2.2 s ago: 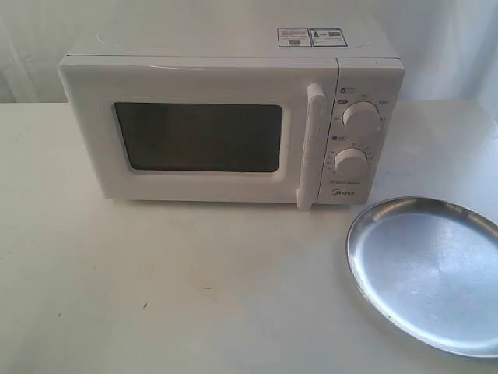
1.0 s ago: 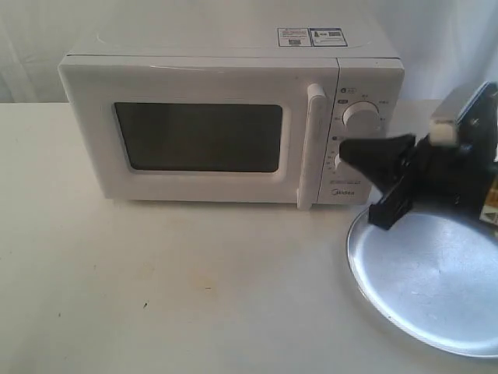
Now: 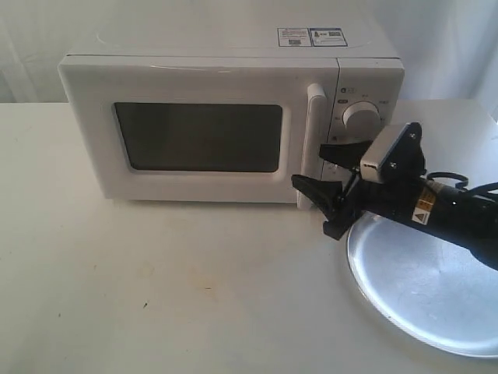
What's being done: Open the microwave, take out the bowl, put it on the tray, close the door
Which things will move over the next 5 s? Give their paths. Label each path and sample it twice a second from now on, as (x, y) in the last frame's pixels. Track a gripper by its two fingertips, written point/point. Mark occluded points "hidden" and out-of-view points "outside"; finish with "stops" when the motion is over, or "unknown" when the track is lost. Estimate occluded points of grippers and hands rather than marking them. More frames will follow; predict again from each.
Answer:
white microwave door: (203, 131) (202, 136) (202, 142) (202, 143) (202, 143) (202, 143) (193, 158) (199, 144) (157, 188) (97, 218) (81, 218)
black robot gripper: (293, 180)/(321, 150) (288, 179)/(308, 157) (284, 177)/(295, 163) (299, 188)/(305, 176) (319, 202)/(321, 191) (372, 122)/(373, 115) (318, 180)/(320, 173) (322, 177)/(324, 170) (250, 259)/(251, 252) (212, 158)/(212, 150) (204, 154)/(208, 146)

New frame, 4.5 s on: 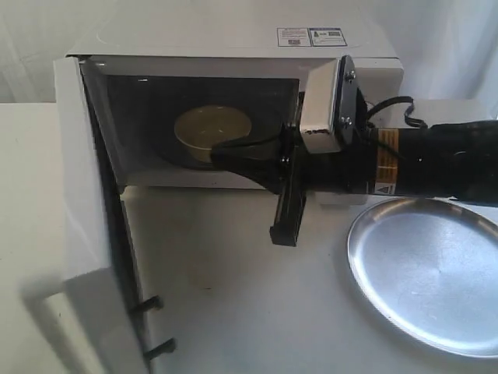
white microwave door: (97, 218) (81, 218) (65, 218) (48, 218) stops
cream bowl: (212, 133) (208, 132) (204, 131) (199, 130) hidden (195, 119) (300, 149) (406, 179) (472, 205) (479, 227) (482, 240)
round metal tray: (442, 277) (442, 277) (442, 277) (442, 277) (442, 277) (442, 277) (457, 278) (472, 278) (481, 279) stops
black robot gripper: (212, 158)/(212, 150) (204, 154)/(208, 146) (197, 150)/(203, 141) (189, 146)/(198, 136) (145, 133)/(179, 113) (183, 129)/(214, 113) (288, 151)/(304, 139) (392, 174)/(395, 165) (390, 181)/(389, 171) (226, 165)/(238, 149) (105, 158)/(122, 142)

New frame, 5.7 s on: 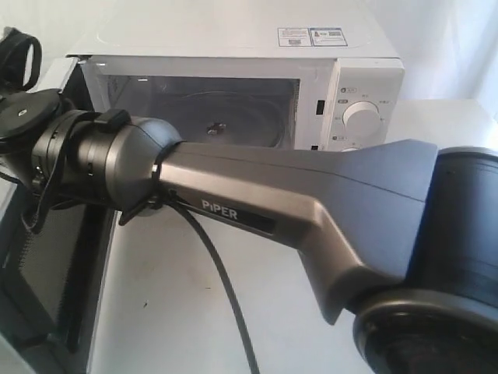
white microwave door: (53, 222) (148, 203) (185, 173) (203, 131) stops
black robot gripper: (23, 168)/(31, 160) (74, 117)/(82, 113) (101, 117)/(109, 113) (179, 125)/(185, 122) (144, 132)/(152, 129) outside outside (494, 181)/(495, 174) outside outside outside

